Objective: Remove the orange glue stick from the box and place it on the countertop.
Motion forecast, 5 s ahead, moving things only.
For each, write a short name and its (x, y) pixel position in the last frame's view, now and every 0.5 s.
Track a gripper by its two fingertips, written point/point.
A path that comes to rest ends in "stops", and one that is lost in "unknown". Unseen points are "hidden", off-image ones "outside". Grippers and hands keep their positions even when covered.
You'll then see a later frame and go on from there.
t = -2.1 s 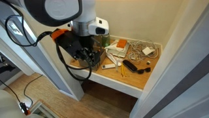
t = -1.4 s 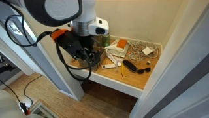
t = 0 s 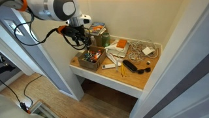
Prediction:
gripper: (88, 49)/(79, 46) (93, 53)/(85, 51) (94, 53)/(85, 50) (94, 54)/(86, 52) (96, 56)/(88, 53) (96, 57)/(89, 54) (99, 57)/(92, 55) (99, 57)/(92, 55) (98, 56)/(91, 54) (99, 57)/(94, 56) (98, 59)/(94, 57)

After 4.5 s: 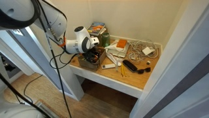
orange-capped glue stick: (97, 56) hidden hidden (92, 56) (88, 52) (88, 49) (87, 47) (85, 49) (88, 49) (93, 53) (94, 56)
gripper: (99, 57)/(94, 56) (98, 59)/(94, 57) (97, 58)/(95, 57) (97, 55)/(94, 54) (89, 53)/(87, 52) (88, 50)/(86, 48) (88, 49)/(86, 46) (85, 50)/(83, 48) (88, 52)/(87, 48) (92, 54)/(93, 51) (94, 58)/(95, 55)

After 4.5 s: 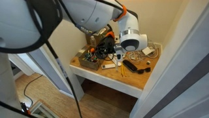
orange-capped glue stick: (93, 53) (95, 56) (96, 59) (97, 63) (98, 65) (100, 67) (100, 68) hidden hidden hidden hidden
gripper: (92, 54)/(93, 51) (94, 58)/(95, 56) (95, 60)/(96, 58) (95, 63)/(96, 61) (96, 66)/(97, 64) (97, 67)/(99, 65) (98, 68)/(100, 66) (99, 68)/(100, 66) (99, 68)/(101, 65) (99, 69)/(103, 62) (97, 65)/(100, 57)

